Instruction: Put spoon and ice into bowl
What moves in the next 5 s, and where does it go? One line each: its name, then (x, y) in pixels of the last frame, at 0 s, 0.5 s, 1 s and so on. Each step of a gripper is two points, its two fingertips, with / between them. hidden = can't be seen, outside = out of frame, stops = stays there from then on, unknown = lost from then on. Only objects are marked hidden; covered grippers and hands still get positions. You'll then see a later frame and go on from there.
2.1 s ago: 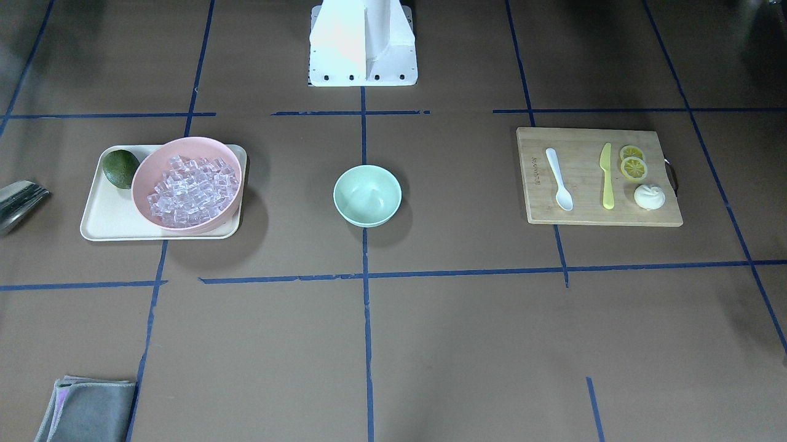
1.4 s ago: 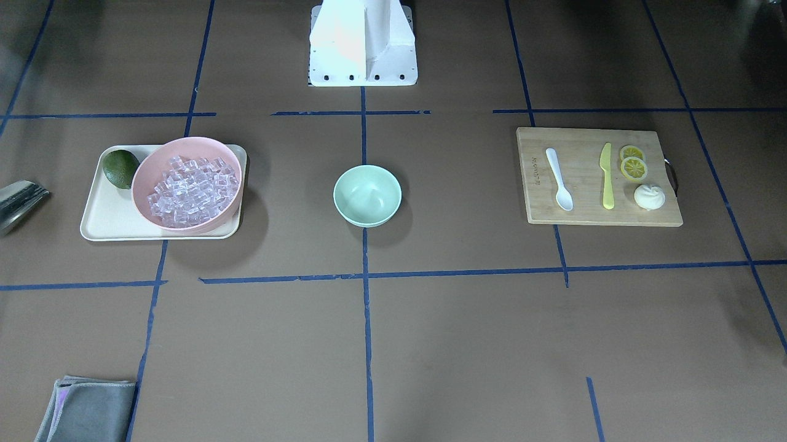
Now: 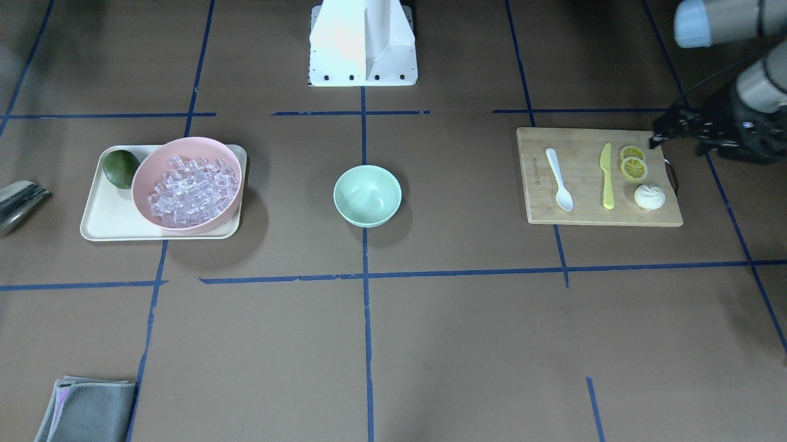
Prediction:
white plastic spoon: (559, 182) (559, 182) (559, 182) (559, 182) (559, 182) (558, 181) (555, 181) (535, 179) (460, 173) (390, 162) (381, 172)
robot's left gripper: (711, 152)/(667, 144) (607, 162)/(565, 158) (584, 177)/(544, 174) (584, 179)/(544, 177) (581, 180)/(545, 179) (572, 182)/(550, 181) (560, 182)/(554, 182) (540, 183)/(534, 183) (472, 175)/(467, 174) (392, 163)/(386, 162) (371, 182)/(365, 181)

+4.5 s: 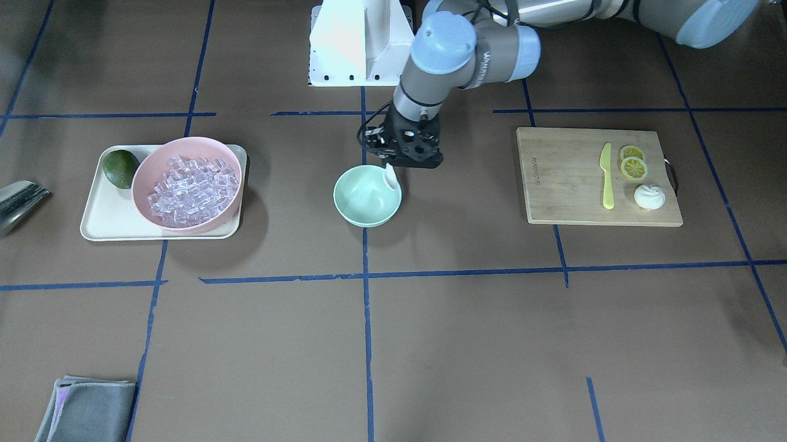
white plastic spoon: (389, 162) (380, 172) (372, 181) (368, 187) stops
robot's left gripper: (391, 163)/(385, 163) (371, 182)/(365, 182) (374, 189)/(358, 187) (379, 184)/(348, 180) (399, 166)/(367, 160) (450, 154)/(420, 148) (483, 144)/(453, 139) (491, 146)/(461, 141) stops
robot's right gripper: outside outside outside outside outside (100, 176)/(53, 186) (179, 182)/(129, 189) (209, 182)/(159, 188) (210, 183)/(162, 189) (206, 186)/(162, 190) (198, 190)/(171, 193)

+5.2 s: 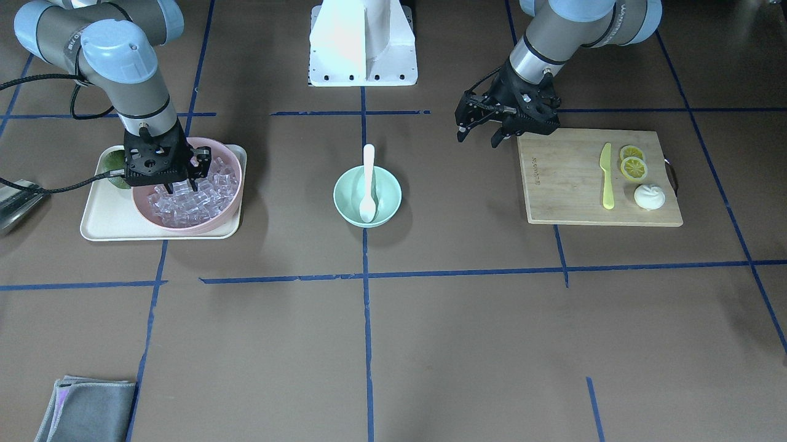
clear ice cube: (199, 179) (237, 170) (274, 166) (310, 176) (346, 185) (375, 196) (375, 209) stops
robot's left gripper: (492, 144)/(461, 139) (493, 144)/(461, 139) (493, 144)/(461, 139) (493, 144)/(461, 139) (493, 144)/(460, 138) (493, 141)/(460, 135) (500, 135)/(467, 129) (553, 135)/(519, 129) (652, 134)/(616, 125) (763, 133)/(723, 122) outside/(756, 111)
robot's right gripper: (192, 191)/(177, 193) (214, 182)/(199, 184) (305, 165)/(292, 166) (371, 186)/(359, 186) (379, 195)/(366, 195) (381, 198)/(361, 197) (367, 191)/(325, 191) (212, 172)/(166, 177) (43, 159)/outside outside outside

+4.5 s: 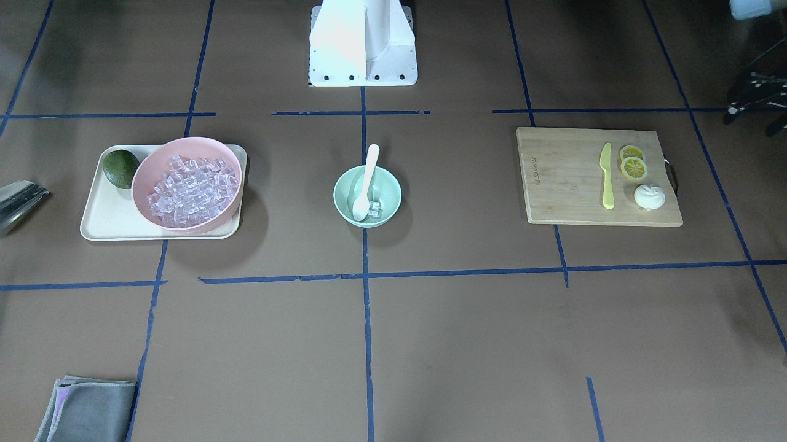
robot's left gripper: (764, 133)/(725, 122) outside/(756, 111) outside/(758, 120) outside/(759, 130) outside/(763, 145) outside/(762, 145) outside/(763, 146) outside/(767, 149) outside/(772, 147) stops

